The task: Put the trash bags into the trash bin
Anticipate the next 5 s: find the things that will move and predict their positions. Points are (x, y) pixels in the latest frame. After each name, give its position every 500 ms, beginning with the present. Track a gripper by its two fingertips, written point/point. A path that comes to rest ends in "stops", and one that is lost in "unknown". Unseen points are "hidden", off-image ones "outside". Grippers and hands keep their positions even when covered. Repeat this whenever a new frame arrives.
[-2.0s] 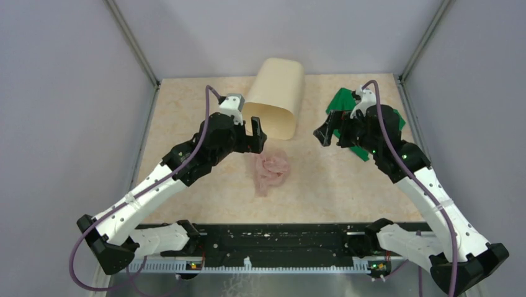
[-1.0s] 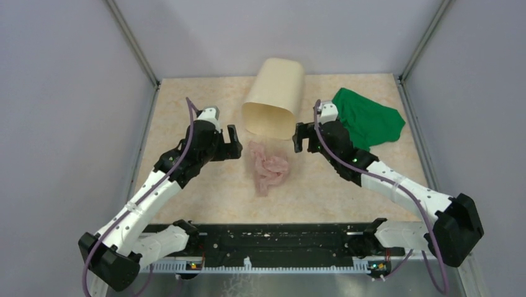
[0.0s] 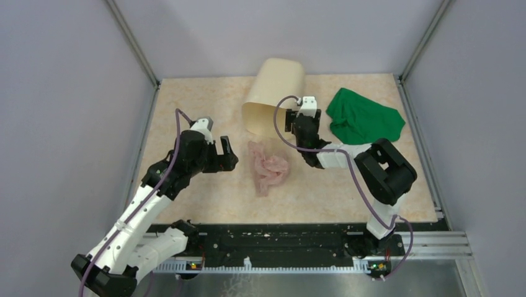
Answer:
cream plastic trash bin: (275, 98) (276, 95) (278, 100) (280, 110) (281, 108) (279, 105) stops
robot's left gripper: (213, 159)/(237, 158) (211, 160)/(235, 159) (211, 157)/(234, 157) (213, 158)/(236, 158) (217, 156)/(240, 157) (224, 157)/(246, 159) (232, 162)/(252, 162) (243, 164)/(258, 162) (254, 166)/(265, 164) (261, 165)/(261, 165) (249, 158)/(249, 158)
robot's right gripper: (291, 117)/(308, 117) (303, 103)/(303, 103) (307, 91)/(307, 91) (309, 94)/(309, 94) (316, 100)/(316, 100) (306, 95)/(311, 95) (297, 93)/(318, 94) (298, 120)/(321, 117) (280, 166)/(297, 159) (279, 161)/(279, 160) (308, 156)/(308, 156)

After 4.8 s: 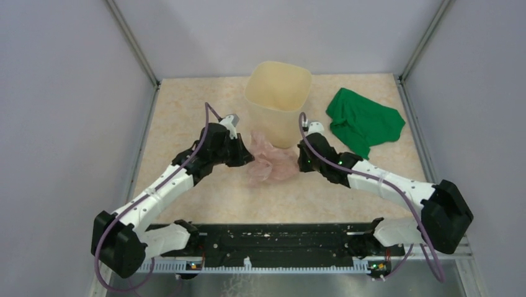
pink translucent trash bag: (270, 162) (279, 167) (286, 172) (293, 175) (300, 174) (297, 178) (301, 168) (301, 168) (299, 174) stops
robot's left gripper: (253, 157)/(253, 157) (243, 161)/(243, 161) (258, 167)/(258, 167) (268, 170)/(268, 170) (272, 176)/(272, 176) (261, 174)/(272, 173) (253, 189)/(264, 185) (249, 198)/(255, 186) (251, 198)/(259, 184) (266, 192)/(276, 185) (268, 198)/(278, 195)
robot's right gripper: (299, 160)/(299, 160) (328, 153)/(328, 153) (306, 150)/(327, 147) (278, 178)/(294, 172) (291, 189)/(291, 189) (308, 166)/(308, 166) (304, 139)/(304, 139) (307, 141)/(307, 141) (332, 187)/(332, 187) (337, 190)/(337, 190) (339, 190)/(339, 190)

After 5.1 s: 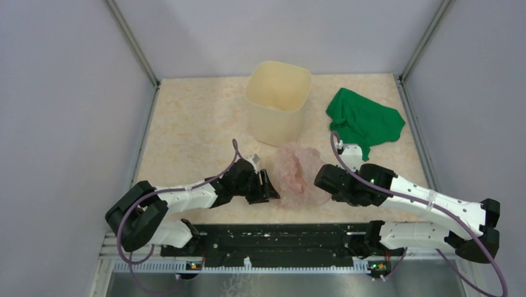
pink translucent trash bag: (298, 176) (295, 167) (291, 158) (289, 166) (287, 169) (285, 171) (281, 170) (276, 163) (273, 160) (278, 112) (289, 84)
robot's left gripper: (269, 199)/(280, 196) (279, 192)/(279, 192) (268, 174)/(268, 174) (260, 176)/(260, 176) (256, 176)/(256, 176) (256, 177)/(256, 177) (253, 178)/(253, 178) (248, 173)/(248, 173) (251, 170)/(251, 170) (256, 64)/(256, 64) (242, 178)/(242, 178)
robot's right gripper: (339, 190)/(339, 190) (333, 182)/(334, 182) (314, 162)/(334, 162) (312, 161)/(331, 162) (316, 182)/(333, 182) (308, 188)/(322, 188) (303, 183)/(312, 183) (295, 175)/(306, 175) (285, 168)/(294, 169) (318, 70)/(318, 70) (315, 187)/(315, 187)

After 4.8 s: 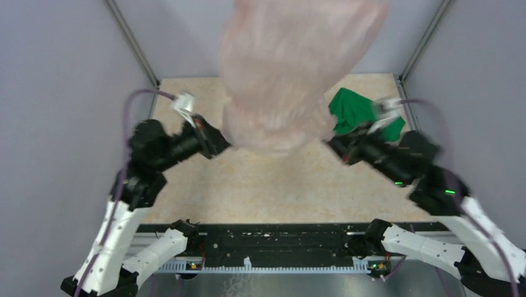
cream plastic trash bin: hidden (277, 103) (277, 103) (278, 101) (274, 87) (272, 84) (271, 84) (271, 84) hidden (271, 84) (271, 84)
pink translucent trash bag: (292, 64) (282, 127) (280, 157) (277, 155) (272, 140) (273, 138) (286, 98) (292, 67) (282, 101) (297, 148) (317, 145)
robot's left gripper: (241, 135)/(241, 135) (230, 150)/(230, 150) (251, 156)/(251, 156) (261, 134)/(261, 134) (264, 110)/(264, 110) (245, 123)/(245, 123) (236, 141)/(236, 141) (219, 51)/(219, 51) (247, 164)/(247, 164) (238, 149)/(238, 149) (249, 121)/(262, 124)
robot's right gripper: (322, 138)/(322, 138) (335, 137)/(335, 137) (316, 147)/(316, 147) (300, 125)/(300, 125) (290, 109)/(290, 109) (308, 127)/(308, 127) (322, 140)/(322, 140) (463, 62)/(463, 62) (321, 167)/(321, 167) (352, 136)/(352, 136) (361, 100)/(361, 100)

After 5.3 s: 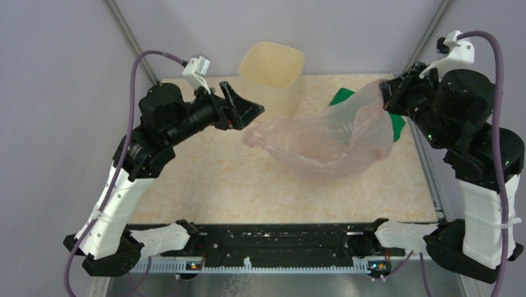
cream plastic trash bin: (271, 84) (271, 84) (271, 84) (271, 84) (270, 85) (271, 103) (282, 134) (286, 140) stops
pink translucent trash bag: (333, 139) (366, 133) (367, 133) (360, 138) (363, 129) (375, 105) (380, 101) (360, 103) (350, 101) (345, 91) (339, 66)
robot's left gripper: (243, 104)/(263, 106) (226, 84)/(246, 74) (229, 75)/(247, 69) (237, 71)/(246, 69) (241, 74)/(241, 74) (241, 87)/(241, 87) (250, 120)/(250, 120) (251, 125)/(255, 124) (248, 116)/(269, 114) (229, 115)/(248, 112) (246, 136)/(254, 134)
robot's right gripper: (380, 82)/(380, 82) (390, 76)/(390, 76) (382, 85)/(382, 85) (374, 91)/(374, 91) (388, 75)/(388, 75) (463, 39)/(463, 39) outside outside outside outside outside

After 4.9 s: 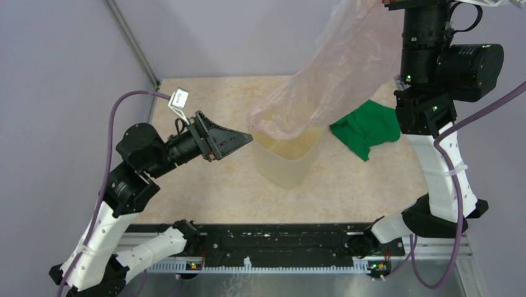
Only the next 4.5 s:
pink translucent trash bag: (341, 67) (324, 61) (303, 74) (291, 85) (277, 97) (274, 103) (277, 106) (276, 118) (279, 120) (274, 120)
robot's left gripper: (244, 136)/(253, 134) (236, 119)/(249, 112) (226, 103)/(229, 101) (215, 104)/(215, 104) (210, 99)/(210, 99) (204, 90)/(204, 90) (205, 95)/(205, 95) (205, 97)/(205, 97) (210, 98)/(210, 98) (211, 98)/(211, 98)
robot's right gripper: outside outside outside outside (280, 14)/(280, 14) (281, 47)/(297, 43) (275, 82)/(298, 76) (316, 108)/(342, 103) (341, 148)/(368, 146) (340, 133)/(360, 134)

